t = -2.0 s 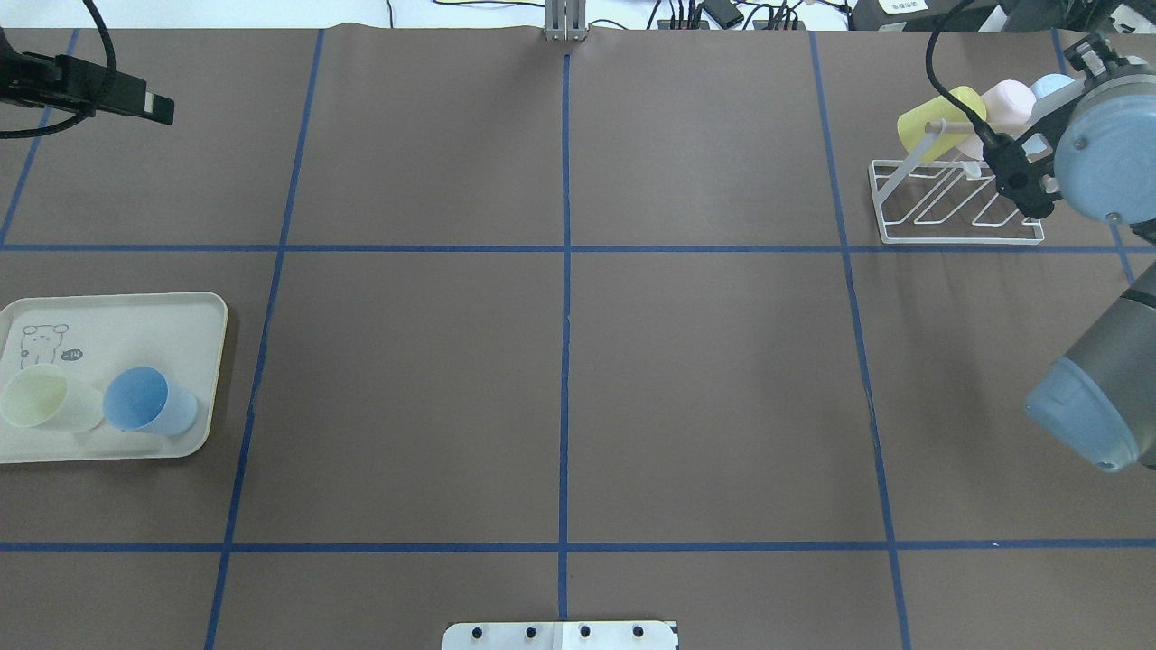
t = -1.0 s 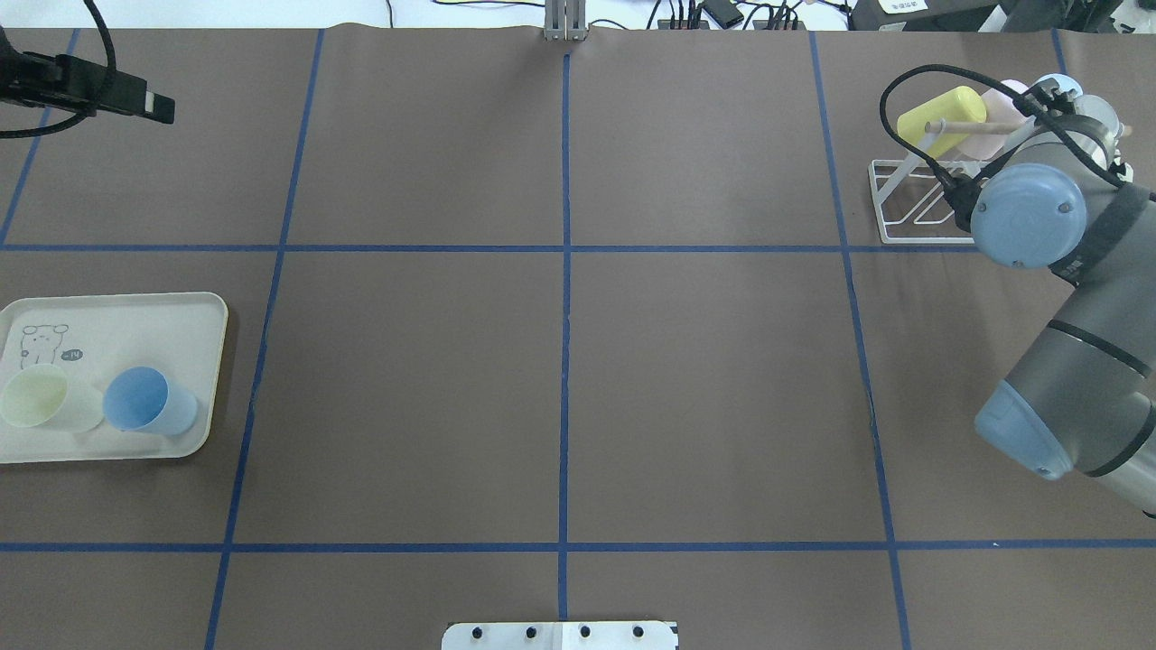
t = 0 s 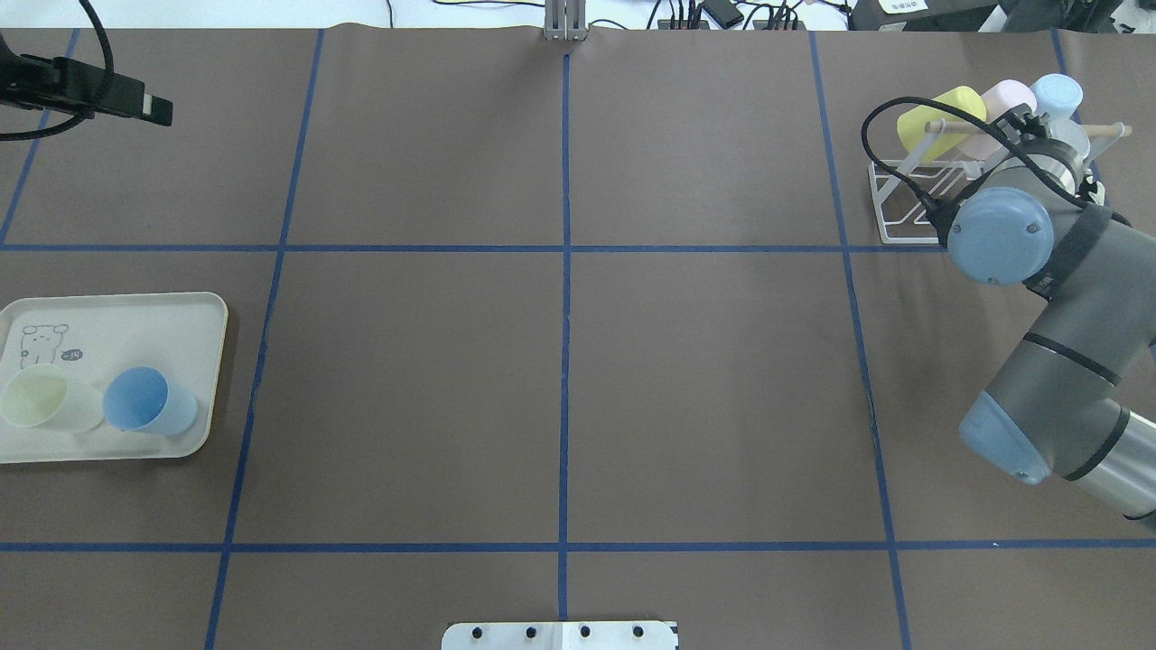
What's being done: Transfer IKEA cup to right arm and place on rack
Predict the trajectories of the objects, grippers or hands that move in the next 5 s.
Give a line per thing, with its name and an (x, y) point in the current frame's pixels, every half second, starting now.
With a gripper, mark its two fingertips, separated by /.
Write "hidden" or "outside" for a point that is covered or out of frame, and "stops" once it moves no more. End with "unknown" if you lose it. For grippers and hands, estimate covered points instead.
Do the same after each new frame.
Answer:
robot's left gripper: (94, 106)/(166, 114) (94, 107)/(166, 114) (94, 107)/(166, 114) (85, 113)/(157, 122) (40, 158)/(111, 180) outside/(52, 242) outside/(30, 327) outside/(52, 368) (5, 364)/(40, 375) (22, 376)/(35, 381) (10, 377)/(11, 378)
robot's right gripper: (1076, 160)/(1040, 122) (1071, 169)/(1027, 127) (1072, 146)/(1015, 96) (1019, 100)/(982, 28) (897, 164)/(916, 79) (782, 197)/(839, 129) (737, 223)/(798, 162) (735, 226)/(795, 165) (735, 229)/(795, 168) (736, 231)/(795, 170) (723, 233)/(782, 171)

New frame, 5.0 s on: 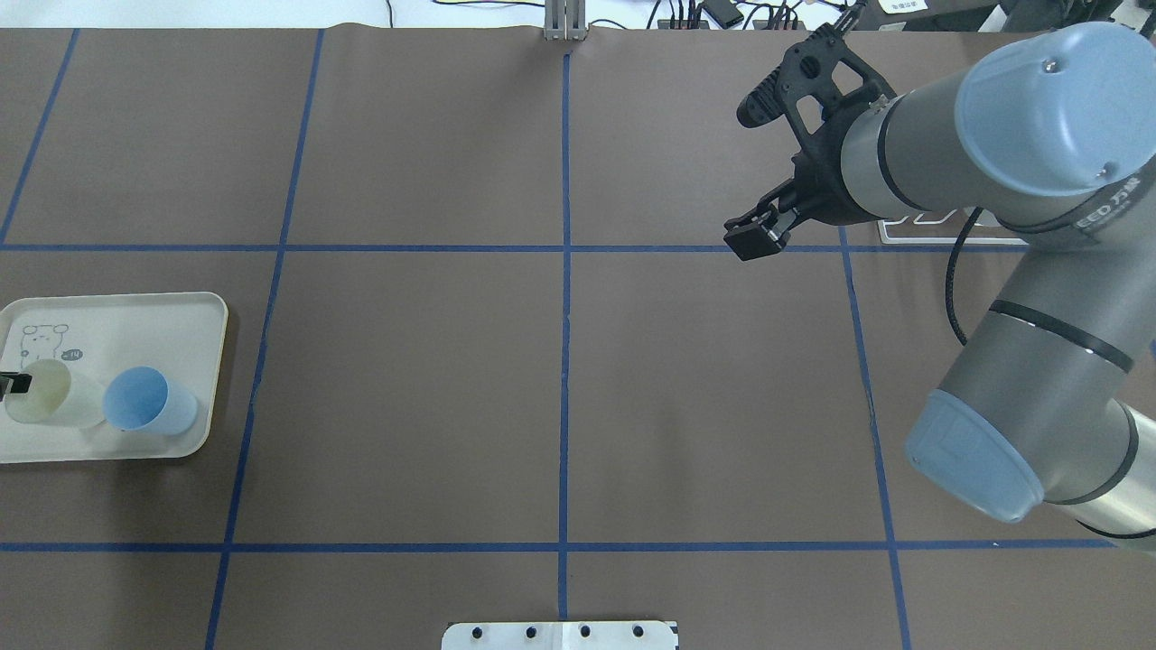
cream white cup: (54, 395) (7, 270) (127, 193) (273, 143) (394, 195) (472, 223) (502, 241) (533, 259) (538, 262) (540, 261) (550, 250)
robot's left gripper: (11, 378)/(12, 379) outside outside (231, 144)/(232, 143) (353, 195)/(355, 194) (434, 223)/(436, 222) (479, 254)/(480, 253) (489, 260)/(490, 259) (491, 265)/(492, 264) (491, 266)/(493, 265) (470, 260)/(500, 245)
robot's right gripper: (724, 233)/(783, 171) (655, 251)/(705, 186) (590, 279)/(633, 208) (557, 299)/(597, 224) (535, 322)/(573, 243) (530, 325)/(568, 243) (529, 325)/(567, 242) (529, 325)/(567, 242) (530, 326)/(568, 244) (531, 314)/(558, 254) (539, 306)/(566, 248)

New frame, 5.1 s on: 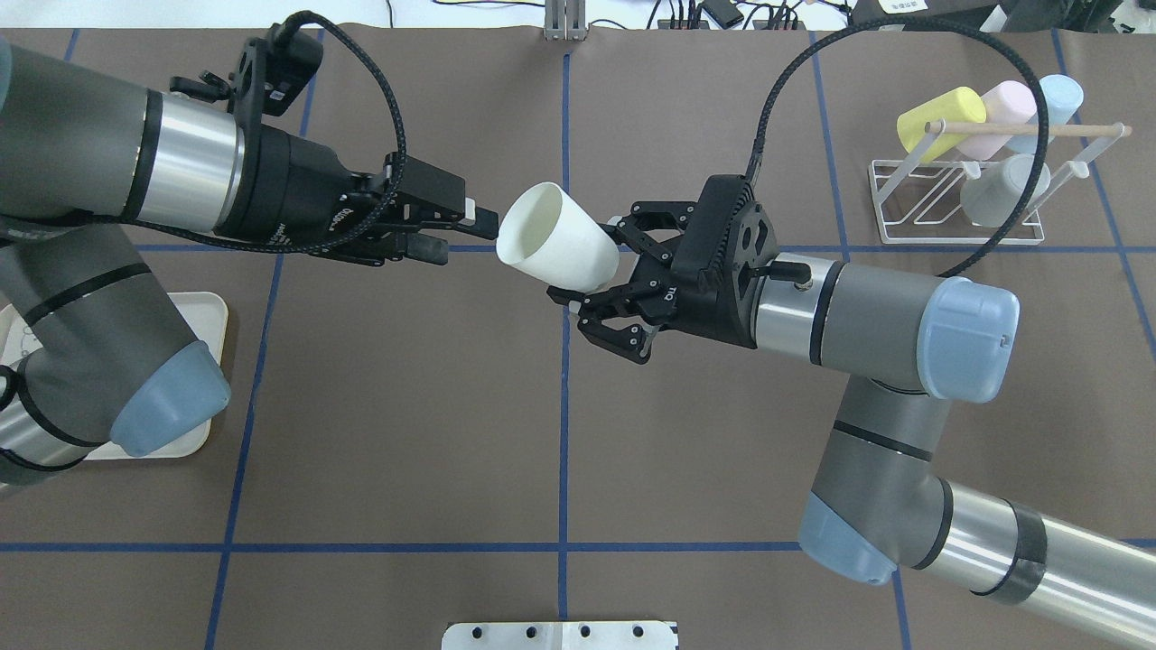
cream white cup: (558, 240) (643, 181) (791, 123) (936, 102) (1004, 110) (993, 132) (990, 143) (983, 151) (977, 159) (969, 170) (950, 186)
robot's left gripper: (450, 249)/(491, 227) (319, 181)/(381, 167) (131, 125)/(198, 144) (82, 116)/(149, 141) stops
robot's right gripper: (550, 293)/(578, 235) (634, 235)/(658, 179) (799, 161)/(807, 99) (997, 105)/(978, 49) (1066, 110)/(1034, 63) (1052, 133)/(1019, 89) (1052, 142)/(1017, 100) (1043, 149)/(1008, 109) (1036, 159)/(1001, 120) (1031, 163)/(994, 123) (1031, 166)/(980, 112)

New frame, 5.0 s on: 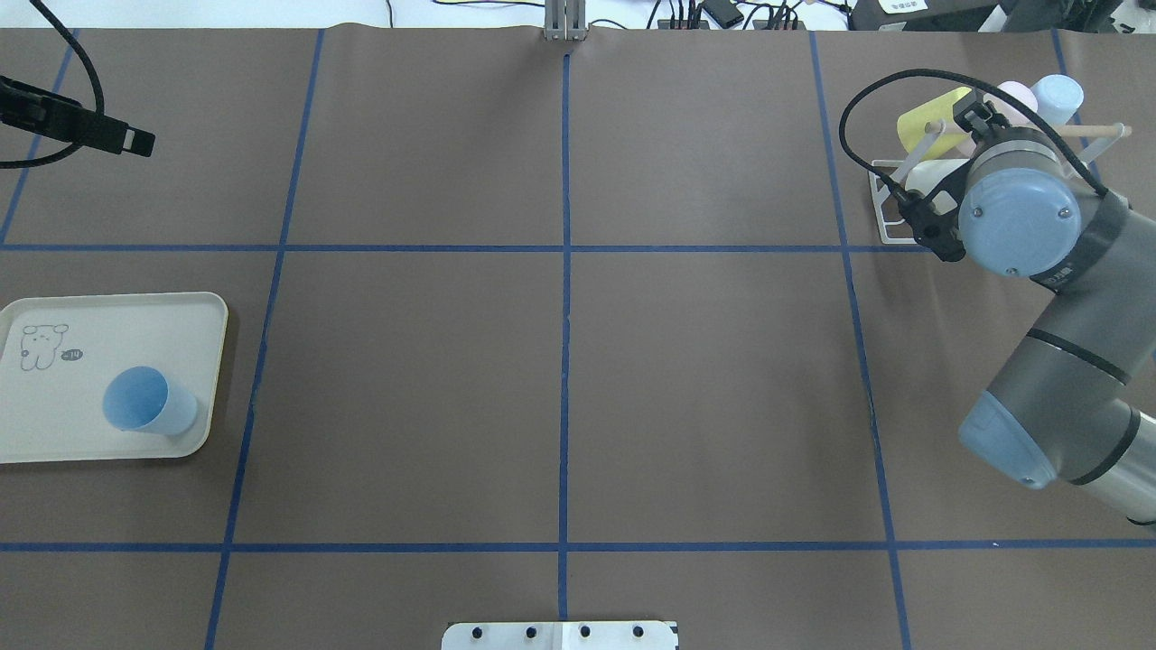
light blue cup: (150, 401) (150, 401) (150, 401) (150, 401) (150, 401) (150, 401) (150, 401) (150, 401) (113, 372) (131, 313) (243, 245)
robot's left gripper: (79, 120)/(147, 145) (56, 132)/(126, 159) (33, 133)/(108, 159) (30, 215)/(100, 240) (75, 316)/(139, 334) (83, 337)/(144, 355) (75, 369)/(131, 391) (107, 388)/(134, 398) (95, 374)/(96, 374) (35, 281)/(37, 281) (145, 193)/(147, 193)
robot's right gripper: (1031, 166)/(981, 112) (972, 145)/(943, 75) (871, 190)/(896, 107) (740, 220)/(800, 155) (689, 258)/(751, 199) (688, 261)/(750, 202) (688, 263)/(749, 204) (687, 267)/(748, 208) (684, 270)/(745, 210) (632, 275)/(687, 213) (577, 294)/(620, 227)

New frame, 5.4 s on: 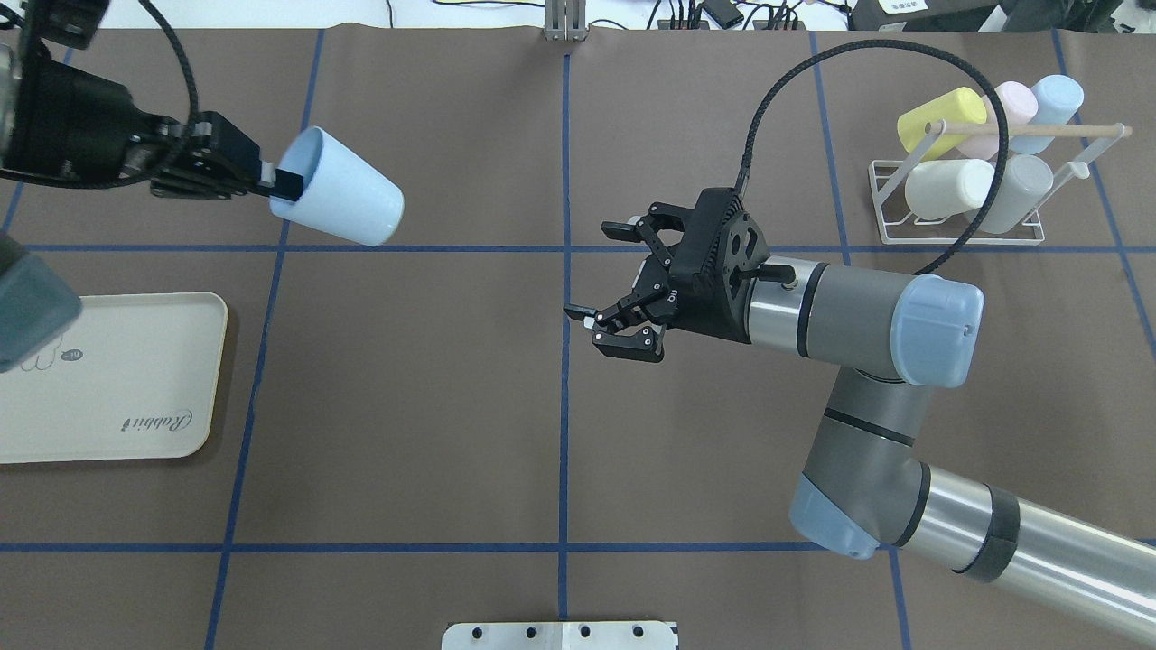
light blue cup: (338, 188) (436, 214) (535, 240) (544, 239) (552, 248) (557, 254) (643, 222) (789, 161) (935, 101) (1081, 102) (1151, 129)
robot's left gripper: (297, 188)/(299, 187) (455, 254)/(457, 254) (498, 246)/(499, 245) (507, 244)/(508, 243) (517, 253)/(518, 252) (519, 258)/(521, 257) (481, 246)/(518, 226) (343, 178)/(400, 167) (97, 112)/(160, 134) (7, 101)/(74, 132) (8, 102)/(74, 133)
robot's right gripper: (568, 307)/(602, 233) (558, 306)/(592, 228) (553, 312)/(586, 234) (549, 316)/(583, 237) (547, 318)/(580, 239) (545, 307)/(571, 248) (566, 291)/(591, 238) (668, 227)/(692, 177) (910, 141)/(921, 78) outside/(1152, 41) outside

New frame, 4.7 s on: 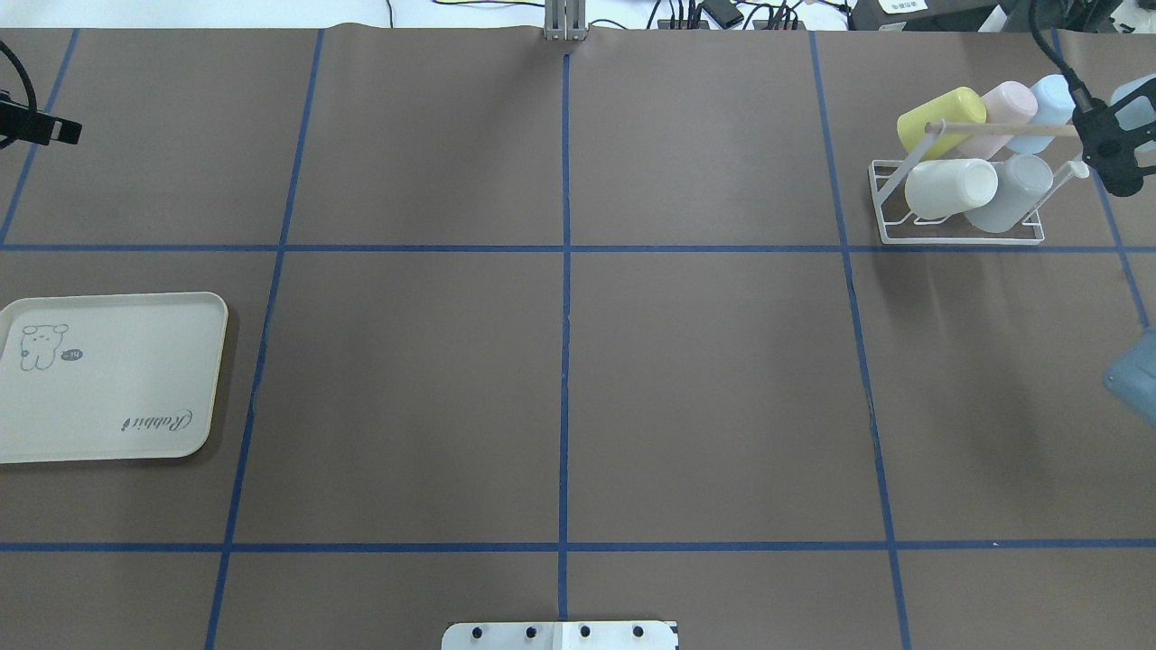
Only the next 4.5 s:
light blue cup: (1142, 112) (1154, 137) hidden (1089, 159) (1086, 164) (1081, 170) hidden hidden hidden (1058, 190)
robot's right gripper: outside outside outside/(1148, 107) outside/(1130, 114) outside/(1130, 120) outside/(1130, 125) (1152, 170)/(1119, 130) (1149, 173)/(1110, 126) (1142, 151)/(1096, 90) outside

